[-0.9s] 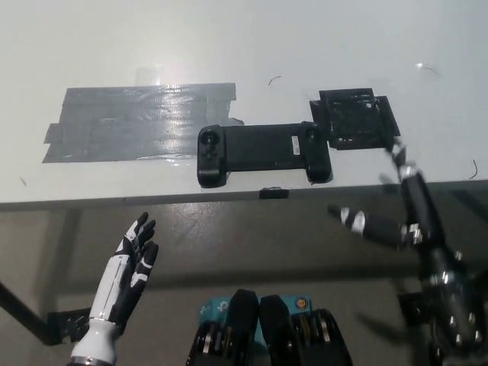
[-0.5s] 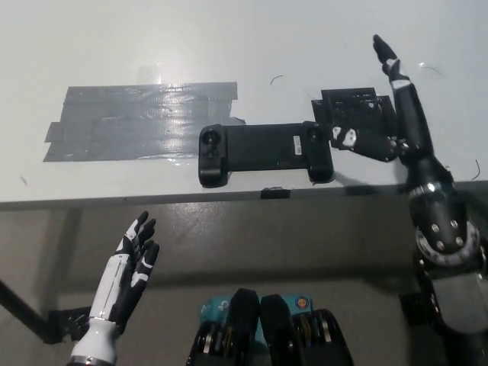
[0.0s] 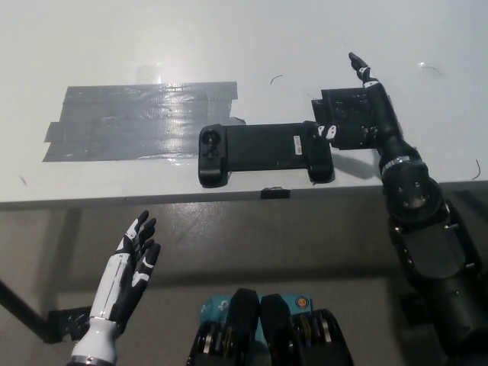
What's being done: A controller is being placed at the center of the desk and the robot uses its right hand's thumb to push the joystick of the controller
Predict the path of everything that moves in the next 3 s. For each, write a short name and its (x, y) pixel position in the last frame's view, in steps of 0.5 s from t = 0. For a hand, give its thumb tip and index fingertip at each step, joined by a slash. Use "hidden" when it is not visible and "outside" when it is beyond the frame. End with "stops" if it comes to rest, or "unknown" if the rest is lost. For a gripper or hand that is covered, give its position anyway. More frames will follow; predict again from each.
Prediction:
left robot hand: (157, 244)/(146, 212) (157, 243)/(146, 210) (156, 239)/(146, 207) (155, 236)/(146, 202) stops
right robot hand: (308, 131)/(351, 53) (304, 137)/(342, 68) (307, 124)/(345, 69) (315, 84)/(349, 30) (310, 87)/(356, 8) (307, 161)/(362, 62) (315, 242)/(361, 152)

